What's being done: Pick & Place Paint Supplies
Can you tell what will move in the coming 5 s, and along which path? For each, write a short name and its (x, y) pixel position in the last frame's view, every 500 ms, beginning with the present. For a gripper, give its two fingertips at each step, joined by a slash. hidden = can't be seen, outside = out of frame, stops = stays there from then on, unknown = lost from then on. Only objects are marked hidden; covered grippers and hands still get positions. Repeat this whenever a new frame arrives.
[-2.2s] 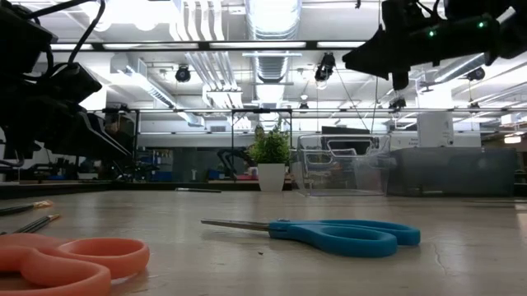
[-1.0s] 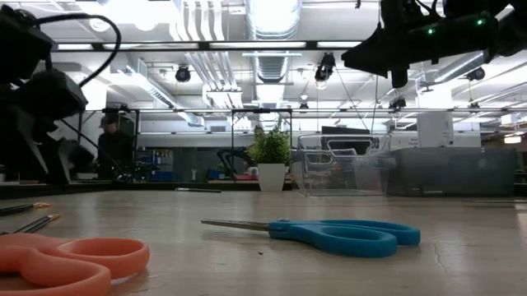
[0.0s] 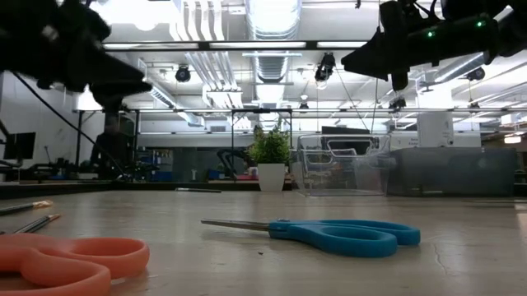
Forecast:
robot's left gripper: (153, 86)/(145, 75) (196, 88)/(198, 77) (212, 132)/(219, 122) (204, 150)/(213, 142) (208, 169)/(218, 163) (211, 173)/(221, 167) (212, 170)/(222, 162) (204, 171)/(214, 165) (192, 176)/(201, 172) (191, 188)/(200, 185) (185, 181)/(194, 179)

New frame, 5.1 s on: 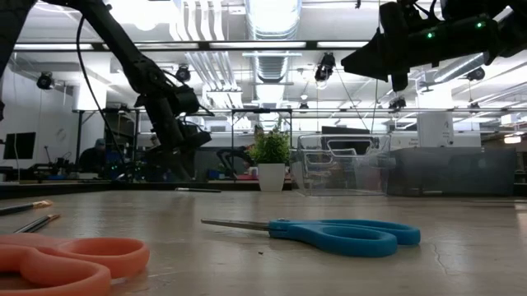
black-handled paintbrush: (198, 190) (198, 190) (198, 190) (198, 190) (197, 190) (187, 191) (182, 192) (174, 197) (161, 206) (143, 213) (125, 221)
robot's left gripper: (183, 180)/(192, 178) (181, 182)/(190, 180) (180, 192)/(189, 190) (187, 178)/(196, 176) (191, 183)/(200, 181) (181, 194)/(190, 192) (175, 196)/(186, 196) (169, 199)/(183, 199) (160, 199)/(178, 195) (158, 192)/(174, 185) (114, 179)/(139, 172)

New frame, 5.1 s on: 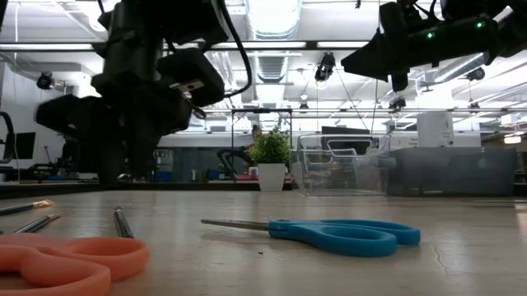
black-handled paintbrush: (122, 222) (122, 222) (122, 222) (122, 222) (116, 225) (112, 217) (158, 184) (226, 139) (294, 135) (342, 157) (367, 183)
robot's left gripper: (109, 179)/(135, 172) (121, 184)/(155, 180) (106, 192)/(144, 190) (95, 214)/(134, 211) (106, 215)/(117, 214) (118, 213)/(120, 213) (147, 168)/(148, 168) (224, 126)/(225, 126) (280, 101)/(280, 101) (334, 137)/(334, 136) (364, 158)/(365, 157)

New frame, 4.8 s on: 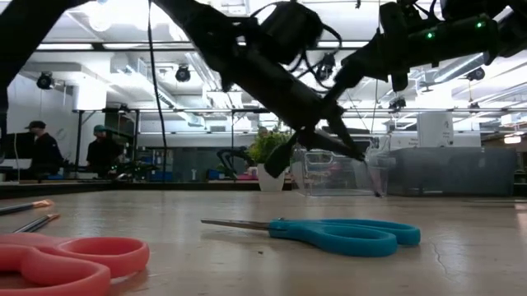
black-handled paintbrush: (370, 175) (363, 196) (312, 205) (303, 205) stops
robot's left gripper: (359, 153)/(360, 152) (357, 172)/(358, 172) (349, 181)/(349, 181) (353, 137)/(365, 126) (322, 68)/(330, 57) (232, 36)/(235, 26) (164, 40)/(158, 30) (150, 59)/(142, 50) (149, 73)/(142, 65) (148, 83)/(141, 76) (147, 86)/(140, 78)

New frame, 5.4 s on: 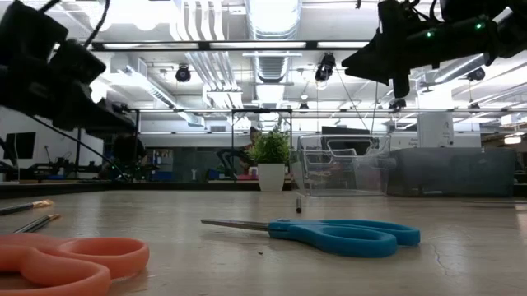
black-handled paintbrush: (299, 205) (299, 205) (299, 205) (299, 205) (299, 205) (299, 205) (299, 205) (299, 205) (309, 204) (317, 204) (317, 197)
robot's left gripper: (135, 129)/(127, 125) (127, 145)/(118, 143) stops
robot's right gripper: (341, 65)/(344, 72) (336, 77)/(339, 85) (314, 113)/(324, 120) (301, 161)/(314, 163) (296, 180)/(310, 181) (292, 189)/(305, 190) (292, 199)/(306, 199) (295, 207)/(308, 207) (301, 207)/(305, 207) (302, 206)/(303, 206) (296, 189)/(297, 189)

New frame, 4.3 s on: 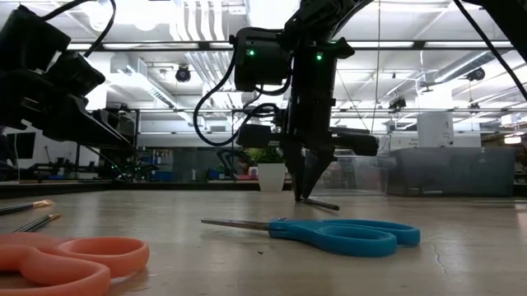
black-handled paintbrush: (317, 204) (317, 199) (309, 181) (290, 140) (268, 87) (313, 86) (369, 88) (423, 89) (462, 97) (454, 123) (438, 136)
robot's right gripper: (302, 207)/(303, 207) (299, 196)/(299, 196) (291, 179)/(292, 179) (253, 119)/(254, 120) (240, 68)/(241, 68) (286, 63)/(286, 63) (357, 68)/(357, 68) (399, 77)/(400, 78) (424, 95)/(424, 95) (415, 129)/(414, 129) (407, 143)/(407, 143)

